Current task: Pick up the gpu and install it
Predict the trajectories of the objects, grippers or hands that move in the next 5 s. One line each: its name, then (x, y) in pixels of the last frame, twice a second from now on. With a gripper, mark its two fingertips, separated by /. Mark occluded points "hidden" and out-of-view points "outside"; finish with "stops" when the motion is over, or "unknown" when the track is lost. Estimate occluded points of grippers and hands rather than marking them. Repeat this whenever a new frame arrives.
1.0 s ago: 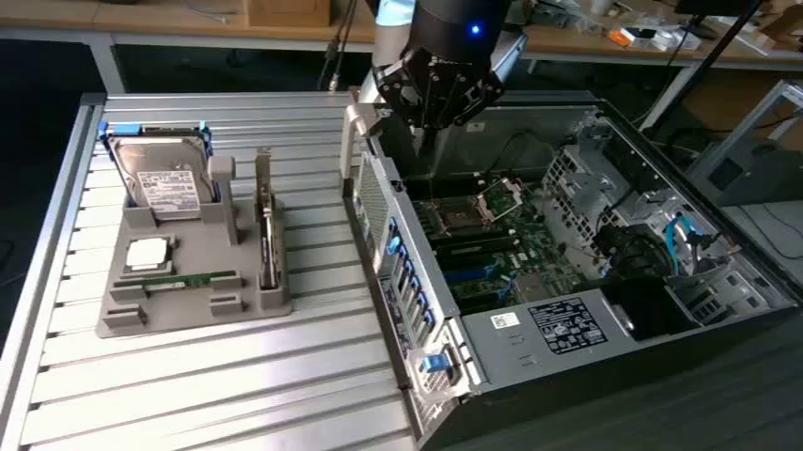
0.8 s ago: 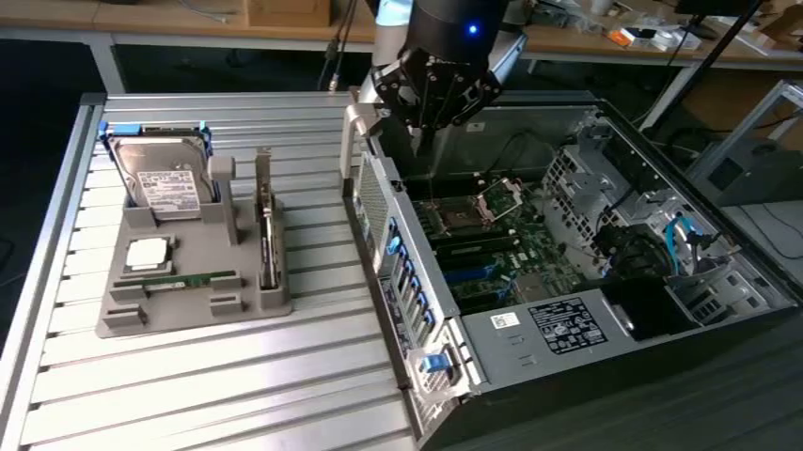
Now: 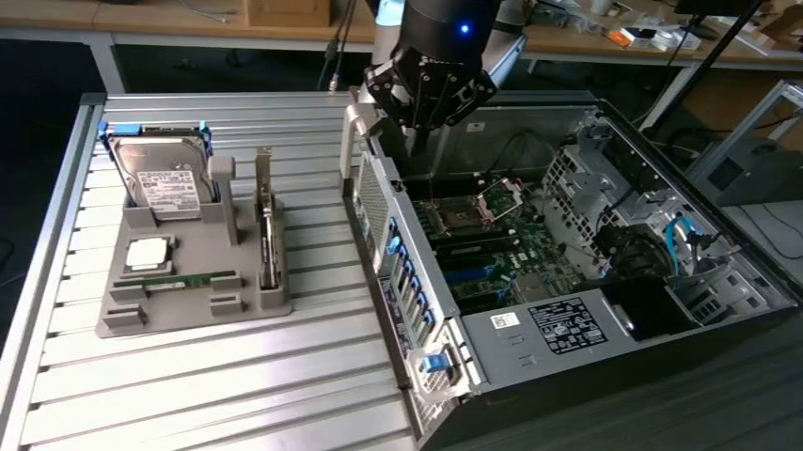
gripper: (414, 149)/(413, 149) (411, 150)/(410, 150) (408, 150)/(408, 150) (407, 150)/(407, 150) (405, 150)/(405, 150) (404, 150)/(404, 150) (403, 150)/(402, 150) (399, 150)/(398, 150) (396, 151)/(395, 151) stops

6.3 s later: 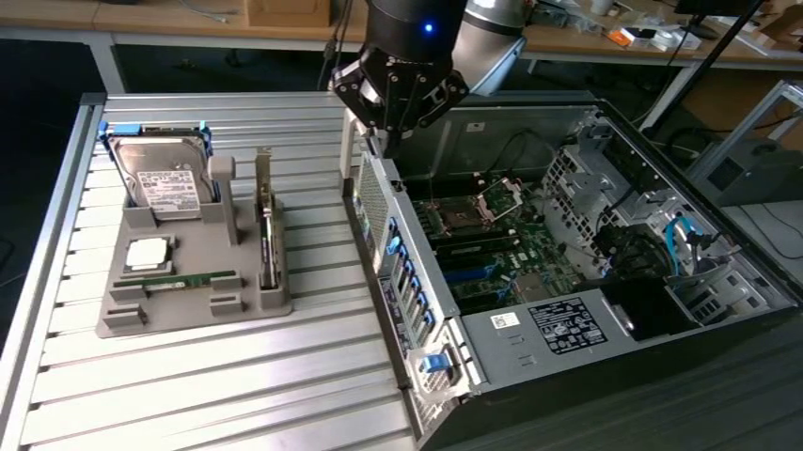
gripper: (389, 151)/(388, 151) (386, 152)/(385, 152) (382, 152)/(381, 152) (379, 152)/(379, 152) (376, 153)/(376, 153) (375, 153)/(374, 153) (373, 153)/(372, 153) (371, 153)/(370, 153) (369, 153)/(368, 153) stops

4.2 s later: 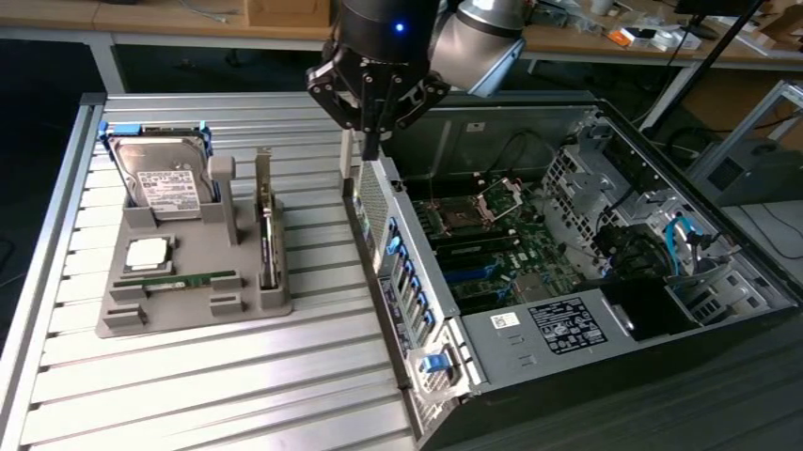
gripper: (368, 153)/(367, 153) (366, 153)/(365, 153) (363, 154)/(362, 154) (361, 154)/(360, 154) (358, 154)/(358, 154) (356, 154)/(355, 154) (353, 154)/(353, 154) (351, 154)/(350, 154) (348, 155)/(347, 155) stops

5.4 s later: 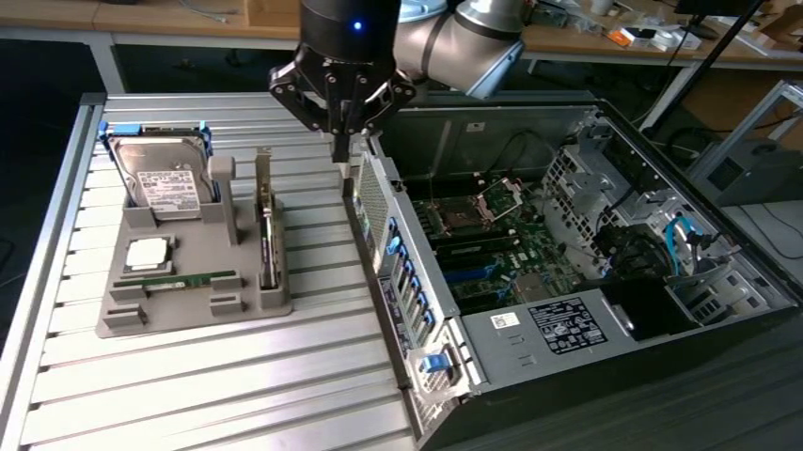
gripper: (339, 155)/(338, 155) (334, 155)/(334, 155) (331, 156)/(330, 156) (328, 156)/(327, 156) (325, 156)/(324, 156) (322, 156)/(321, 156) (319, 156)/(318, 156) (315, 157)/(315, 157) (312, 157)/(311, 157) (307, 157)/(307, 157) (304, 157)/(303, 157)

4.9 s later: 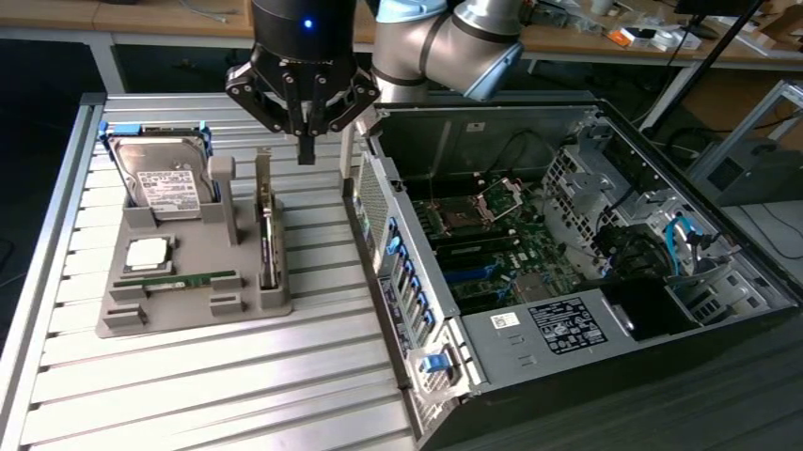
gripper: (305, 157)/(304, 157) (301, 158)/(301, 158) (297, 158)/(296, 158) (293, 158)/(292, 158) (288, 158)/(288, 158) (284, 159)/(283, 159) (279, 159)/(279, 159) (276, 159)/(275, 159) (272, 159)/(272, 160) (269, 160)/(268, 160) (266, 160)/(265, 160)

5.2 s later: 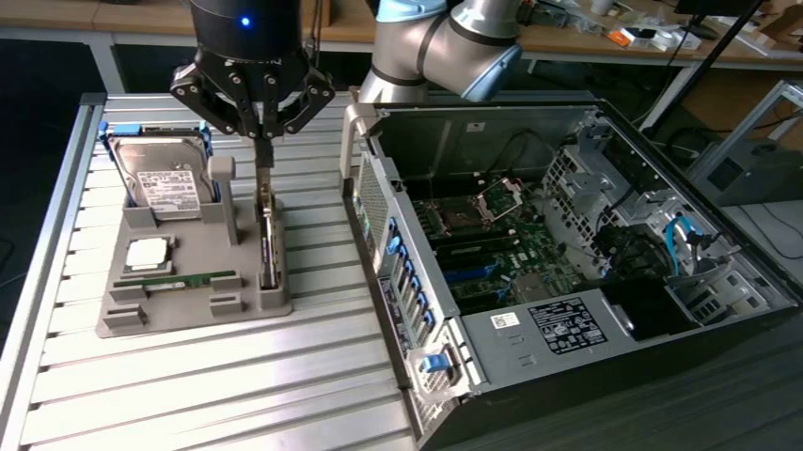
gripper: (264, 160)/(264, 160) (260, 160)/(259, 160) (256, 161)/(255, 161) (253, 161)/(252, 161) (253, 161)/(252, 161) (253, 161)/(252, 161) (263, 161)/(241, 161) (273, 159)/(231, 160) stops

